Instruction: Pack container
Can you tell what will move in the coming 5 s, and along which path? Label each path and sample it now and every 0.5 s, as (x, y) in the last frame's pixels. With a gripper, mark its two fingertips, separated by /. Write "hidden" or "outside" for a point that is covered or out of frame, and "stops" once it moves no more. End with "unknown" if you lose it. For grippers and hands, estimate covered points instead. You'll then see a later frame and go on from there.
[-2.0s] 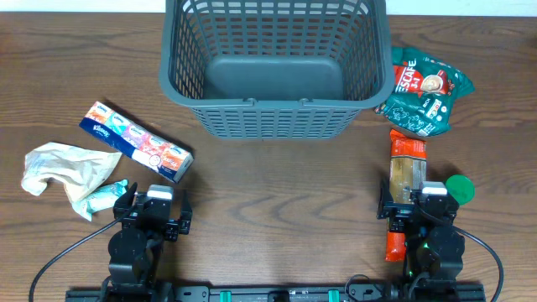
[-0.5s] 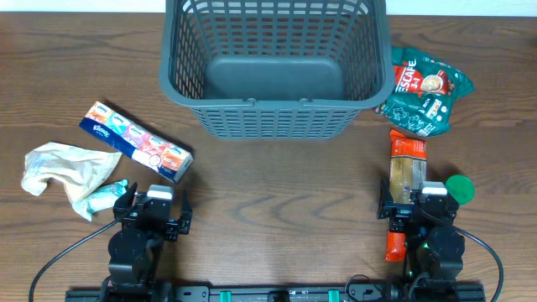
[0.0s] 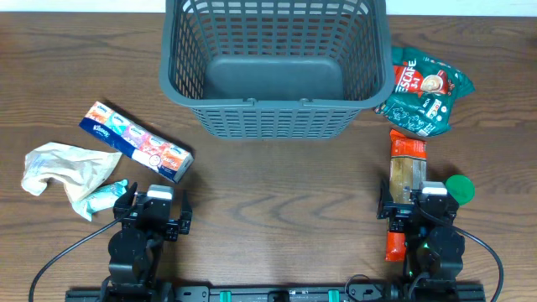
right gripper: (383, 181)/(436, 181) (383, 181)/(436, 181) (383, 181)/(436, 181) (383, 181)/(436, 181) (382, 176)/(437, 177) (382, 172)/(438, 173) (390, 163)/(448, 168) (413, 149)/(469, 164) (436, 134)/(491, 159) (471, 90)/(513, 122) (459, 72)/(493, 97)

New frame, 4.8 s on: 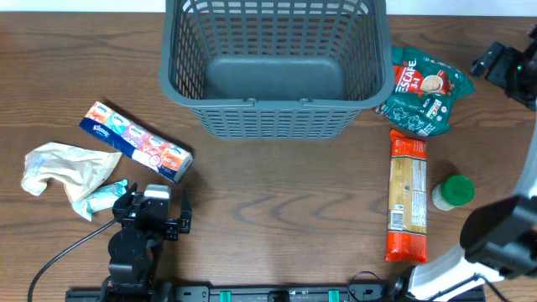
green Nescafe coffee bag: (422, 91) (422, 91) (421, 91) (419, 91) (419, 93) (394, 71) (352, 32) (321, 36) (296, 69) (293, 78) (295, 81)
right gripper: (472, 69)/(508, 96) (438, 77)/(472, 99) (422, 83)/(452, 105) (418, 86)/(438, 102) (424, 88)/(435, 99) (407, 66)/(417, 77) (375, 28)/(384, 40) (338, 32)/(346, 44) (298, 65)/(305, 77) (323, 55)/(338, 69) (364, 34)/(390, 52)

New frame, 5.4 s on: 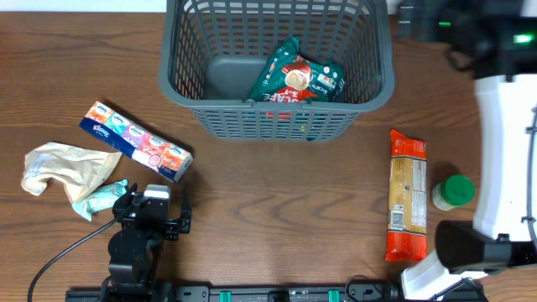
orange spaghetti packet: (407, 196) (407, 196) (407, 196) (407, 196) (407, 196) (407, 196) (407, 196) (407, 196) (405, 193) (403, 185) (420, 114)
right gripper: (398, 17)/(432, 38) (455, 77)/(499, 101) (442, 122)/(488, 147) (410, 164)/(457, 190) (391, 180)/(435, 200) (386, 183)/(427, 202) (383, 185)/(421, 203) (384, 184)/(420, 201) (388, 182)/(417, 196) (393, 178)/(414, 188) (409, 113)/(431, 121)

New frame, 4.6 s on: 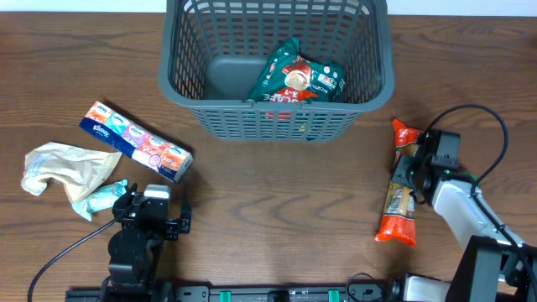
orange spaghetti packet: (403, 184) (425, 96) (385, 27) (295, 28) (279, 81) (279, 106) (274, 113) stops
right gripper: (394, 177)/(414, 186) (413, 97)/(436, 104) (376, 33)/(399, 43) (293, 28)/(303, 46) (276, 63)/(273, 86) (269, 59)/(271, 87) (309, 26)/(329, 55) (428, 65)/(469, 87) (465, 120)/(517, 153) (447, 145)/(498, 182) (435, 157)/(484, 194)

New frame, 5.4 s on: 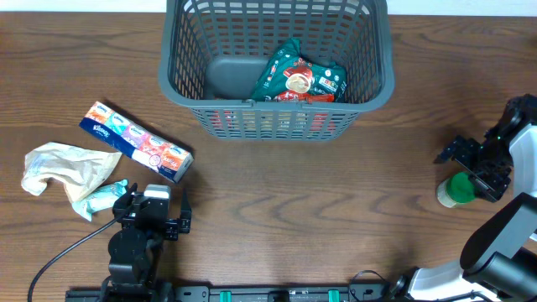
green-lidded jar: (458, 190) (458, 190) (458, 190) (458, 190) (457, 191) (455, 182) hidden hidden hidden (319, 59) (321, 57)
right gripper: (435, 161)/(482, 199) (438, 164)/(482, 204) (441, 168)/(482, 209) (438, 174)/(473, 210) (439, 180)/(467, 210) (437, 171)/(462, 199) (427, 99)/(448, 122) (395, 57)/(413, 78) (352, 53)/(370, 78) (309, 49)/(326, 79) (302, 47)/(322, 76)

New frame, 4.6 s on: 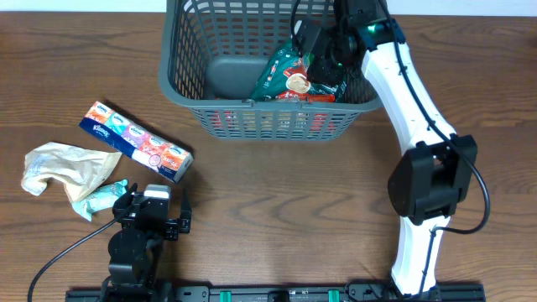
green-lidded jar: (319, 59) (321, 57) (323, 56) (325, 53) (327, 49) stops
left gripper: (134, 184)/(185, 189) (134, 184)/(185, 189) (134, 184)/(185, 189) (127, 183)/(181, 185) (118, 183)/(176, 180) (102, 168)/(172, 162) (87, 150)/(165, 137) (98, 154)/(149, 118) (115, 158)/(152, 113) (128, 159)/(156, 121) (134, 155)/(153, 126)
right gripper: (300, 49)/(317, 79) (302, 47)/(324, 76) (303, 45)/(330, 73) (365, 47)/(399, 73) (442, 49)/(482, 74) (459, 66)/(503, 86) (440, 88)/(486, 103) (436, 90)/(482, 104) stops

